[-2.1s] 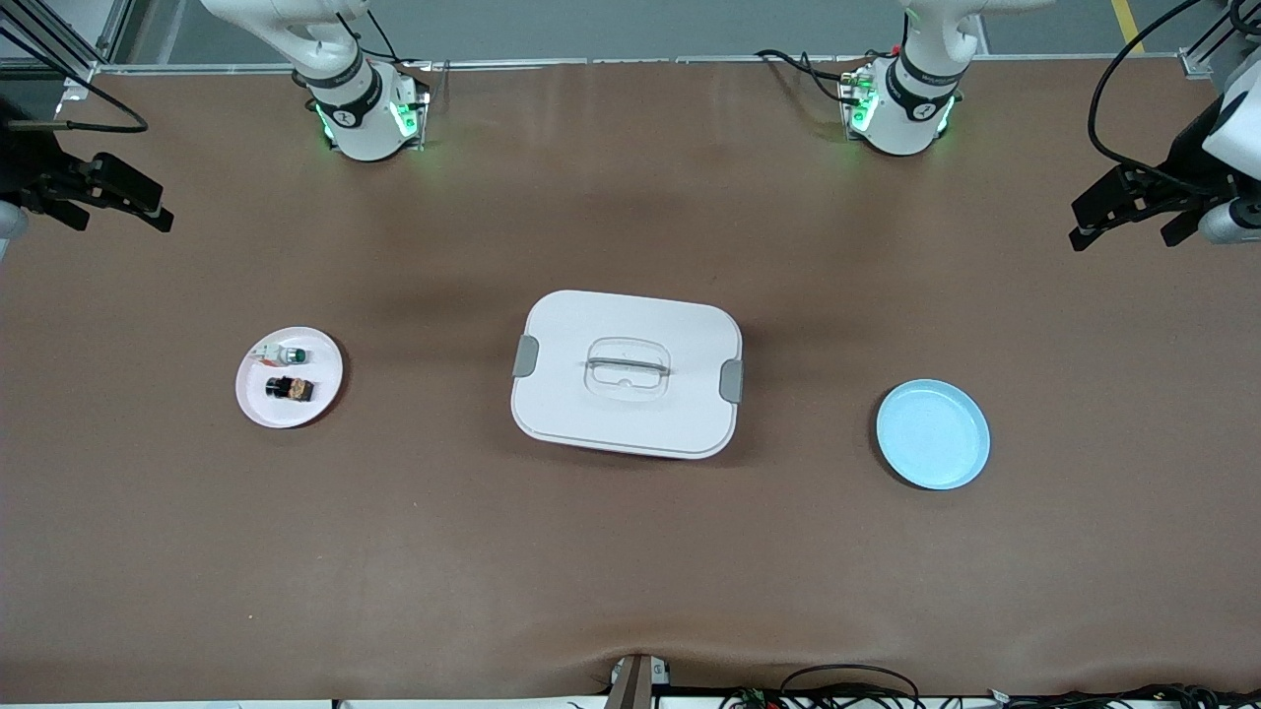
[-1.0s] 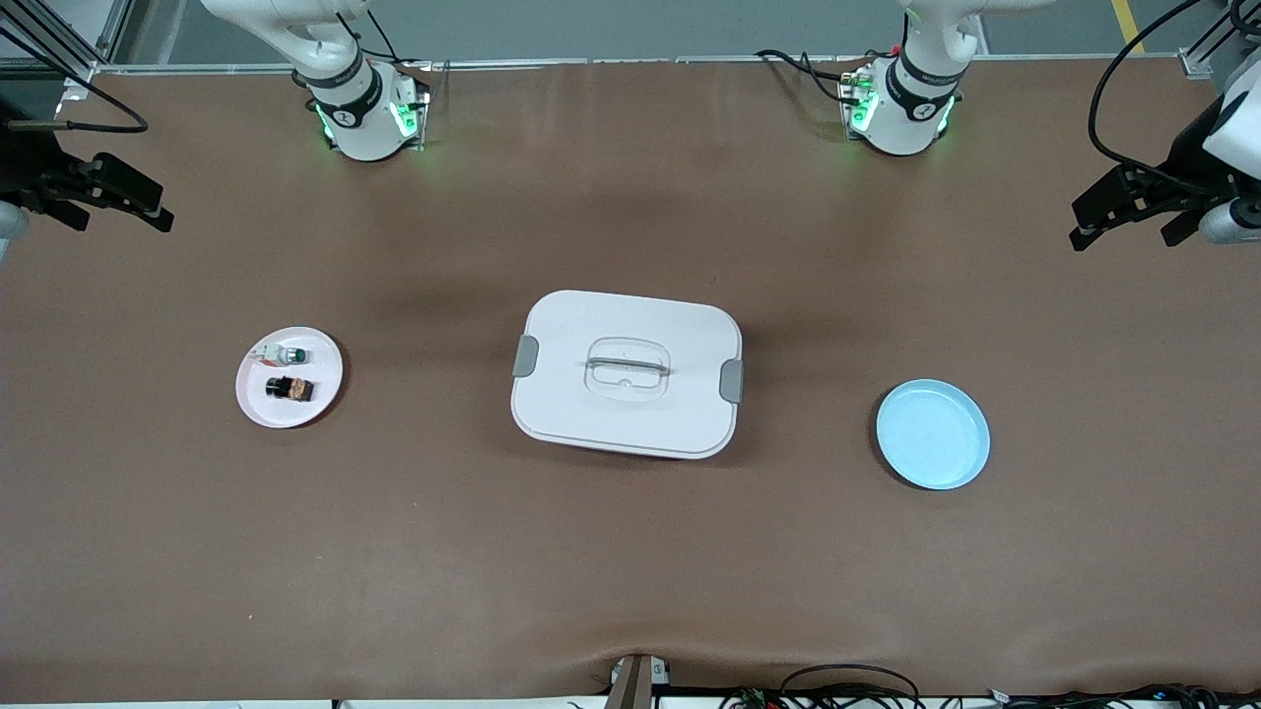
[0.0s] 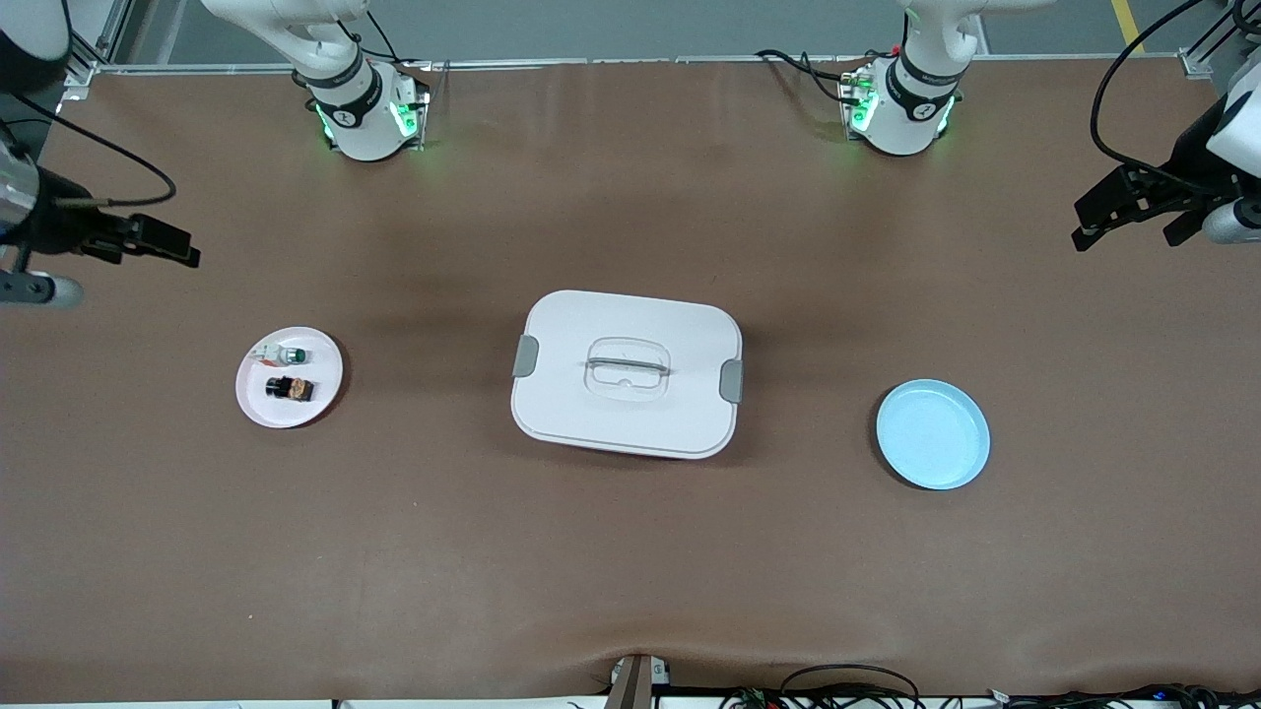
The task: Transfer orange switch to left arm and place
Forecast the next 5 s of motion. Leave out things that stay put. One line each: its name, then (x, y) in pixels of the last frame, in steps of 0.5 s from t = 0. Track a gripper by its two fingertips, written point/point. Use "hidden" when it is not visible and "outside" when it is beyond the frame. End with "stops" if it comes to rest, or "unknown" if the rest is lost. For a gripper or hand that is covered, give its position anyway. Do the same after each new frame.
robot's right gripper: (126, 258)/(197, 261) (153, 305)/(217, 311) (169, 333)/(230, 339) (202, 356)/(257, 365) (228, 375)/(280, 382) (246, 389)/(296, 395) (260, 390)/(308, 396) (267, 386)/(315, 391) (266, 384)/(313, 390) stops

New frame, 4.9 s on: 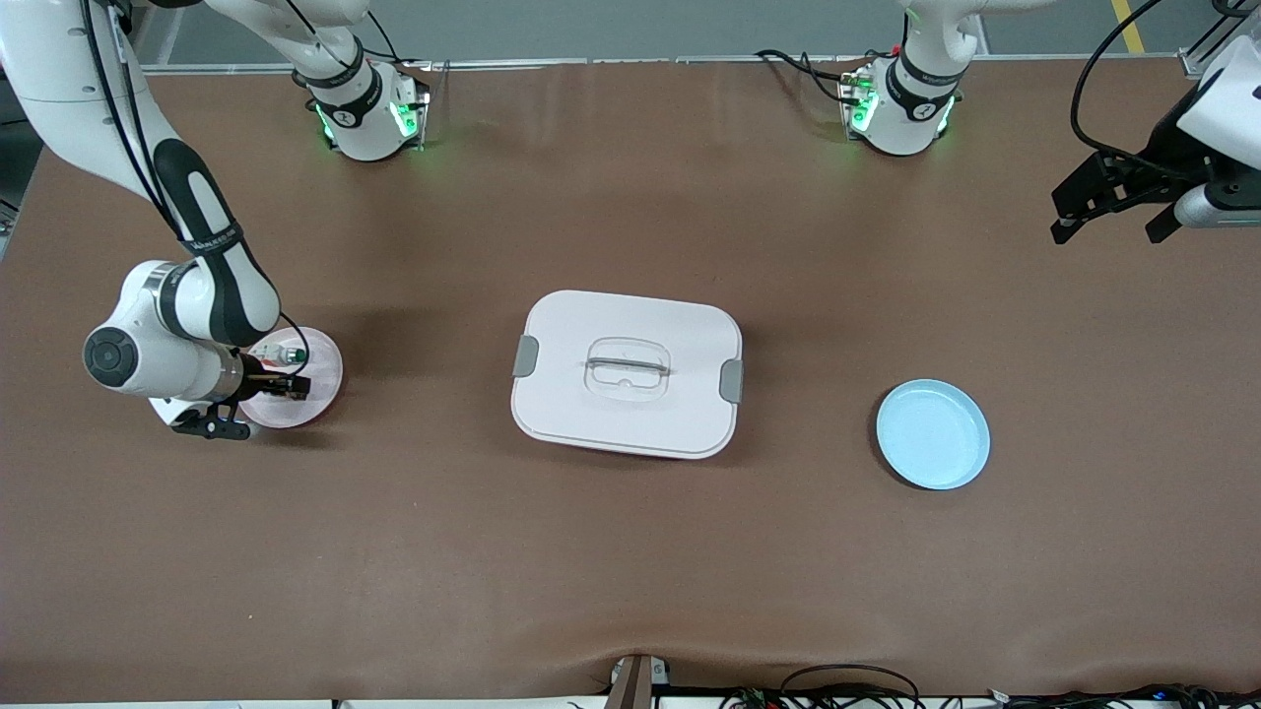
orange and black switch: (290, 388) (294, 384) (377, 379) (457, 367) (538, 352) (614, 335) (673, 325) (705, 322) (716, 325) stops
robot's left gripper: (1058, 238)/(1145, 237) (1058, 238)/(1145, 237) (1021, 223)/(1098, 232) (937, 219)/(996, 242) (833, 243)/(886, 272) (742, 283)/(789, 309) (717, 328)/(764, 347) (716, 344)/(763, 363) (704, 336)/(751, 358) (704, 335)/(751, 361) (704, 341)/(734, 358)
robot's right gripper: (270, 383)/(305, 387) (278, 372)/(312, 382) (373, 357)/(401, 381) (461, 346)/(482, 382) (542, 319)/(557, 365) (620, 304)/(631, 353) (691, 293)/(700, 343) (717, 290)/(725, 342) (727, 307)/(733, 359) stops

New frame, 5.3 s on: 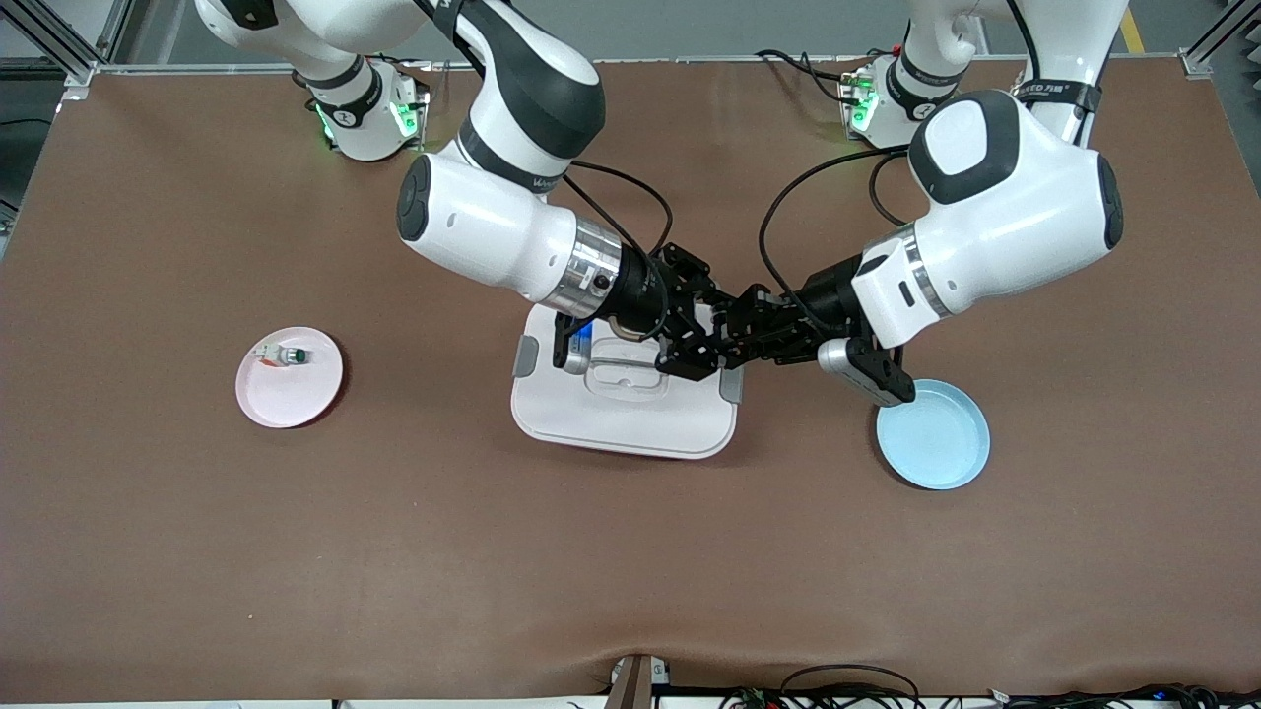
orange and black switch: (723, 329) (731, 331) (758, 339) (819, 326) (879, 314) (940, 302) (978, 318) (994, 345) (978, 380) (963, 405) (952, 416)
robot's left gripper: (709, 346)/(726, 356) (713, 349)/(730, 359) (744, 354)/(762, 365) (803, 350)/(822, 361) (876, 321)/(899, 327) (937, 329)/(956, 322) (994, 341)/(1004, 324) (1011, 371)/(1015, 348) (995, 399)/(993, 377) (980, 422)/(977, 401) (966, 427)/(964, 407)
robot's right gripper: (743, 307)/(748, 359) (740, 295)/(747, 364) (708, 310)/(719, 377) (592, 324)/(621, 384) (433, 332)/(480, 372) (299, 340)/(358, 358) (198, 347)/(264, 345) (152, 333)/(220, 328) (151, 327)/(220, 322) (149, 323)/(219, 318) (125, 310)/(198, 305)

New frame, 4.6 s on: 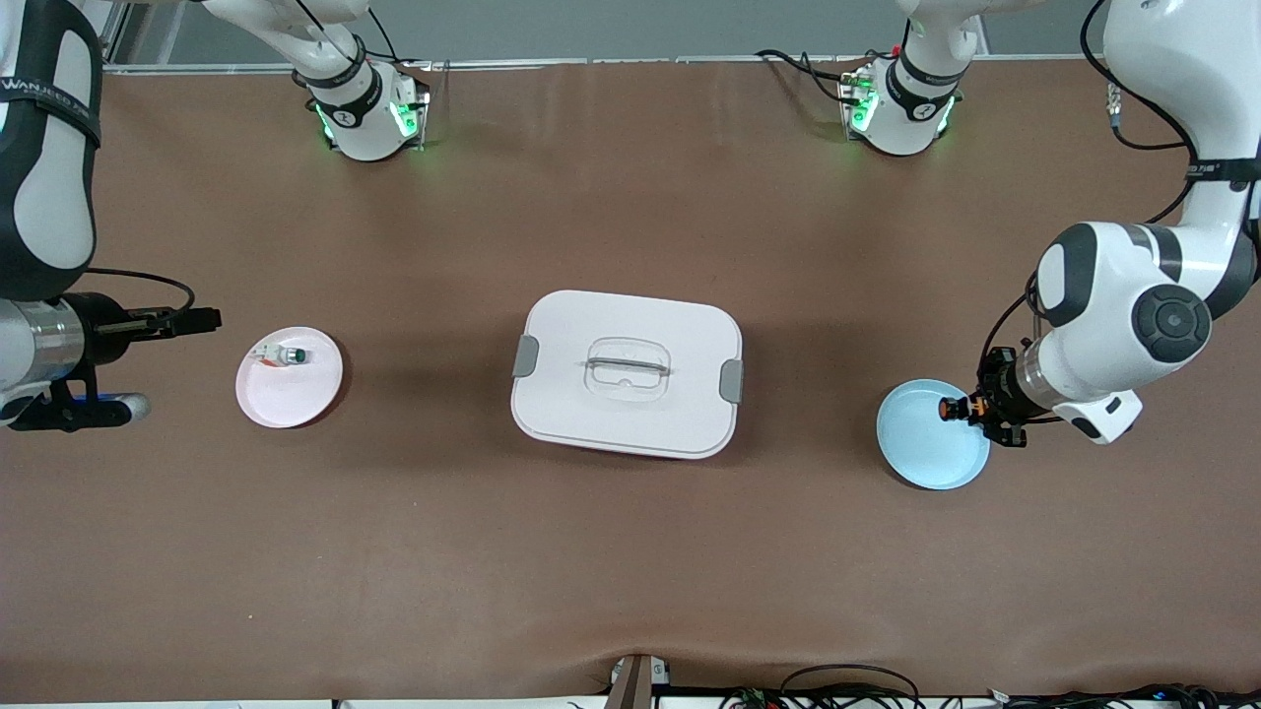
orange and black switch: (959, 410) (950, 417) (942, 424) stops
robot's left gripper: (975, 422)/(973, 401) (963, 431)/(961, 411) (955, 443)/(953, 424) (946, 440)/(945, 421) (949, 435)/(948, 417) (948, 435)/(947, 417) (954, 455)/(951, 412) (964, 469)/(958, 416) (961, 465)/(965, 413) (943, 438)/(983, 410) (932, 422)/(985, 418)
robot's right gripper: (147, 321)/(216, 317) (125, 309)/(197, 304) (98, 306)/(168, 305) (120, 306)/(197, 301) (112, 306)/(189, 305) (98, 292)/(178, 293) (94, 292)/(171, 293) (90, 282)/(166, 284) (86, 278)/(162, 282) (93, 267)/(168, 270) (98, 257)/(172, 261)

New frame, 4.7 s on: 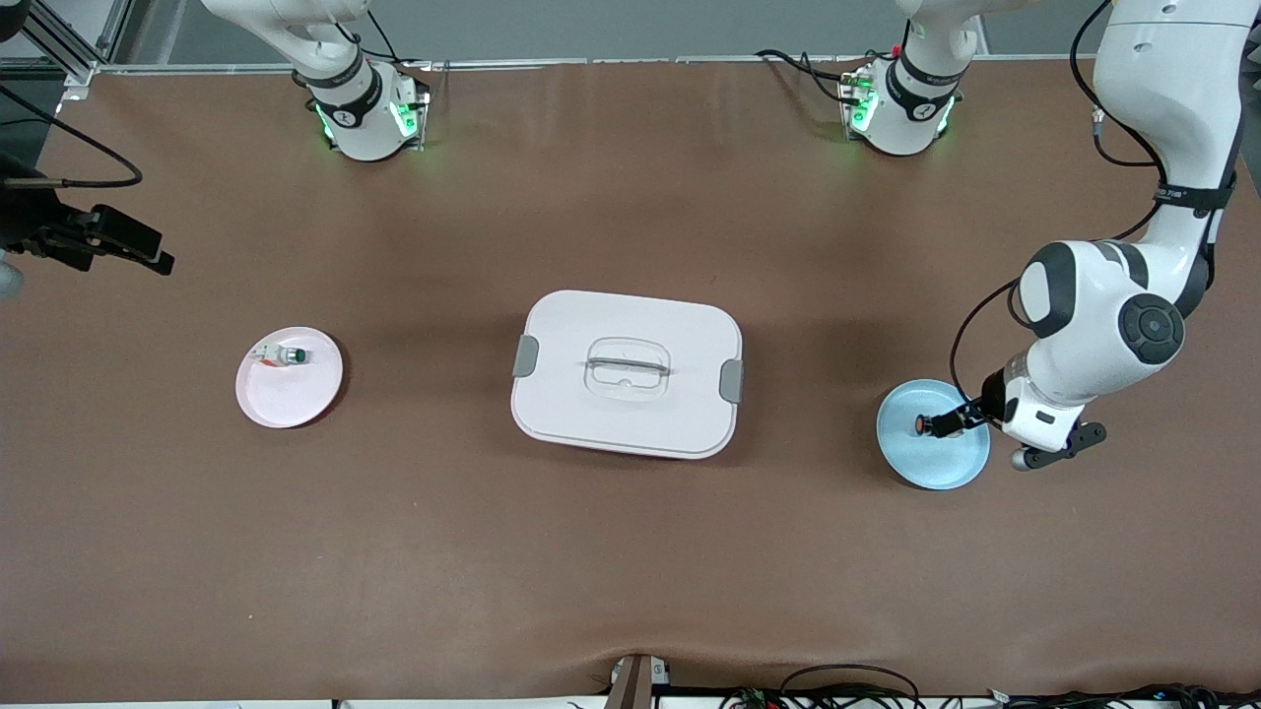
robot's left gripper: (937, 431)/(984, 412) (940, 424)/(993, 420) (991, 408)/(1053, 405) (1041, 365)/(1110, 360) (1080, 339)/(1158, 336) (1084, 326)/(1166, 324) (1072, 322)/(1155, 321) (1080, 316)/(1163, 315) (1088, 306)/(1171, 304) stops
robot's right gripper: (93, 264)/(168, 267) (98, 256)/(173, 260) (100, 250)/(174, 253) (98, 246)/(173, 250) (95, 237)/(170, 240) (90, 235)/(167, 238) stops

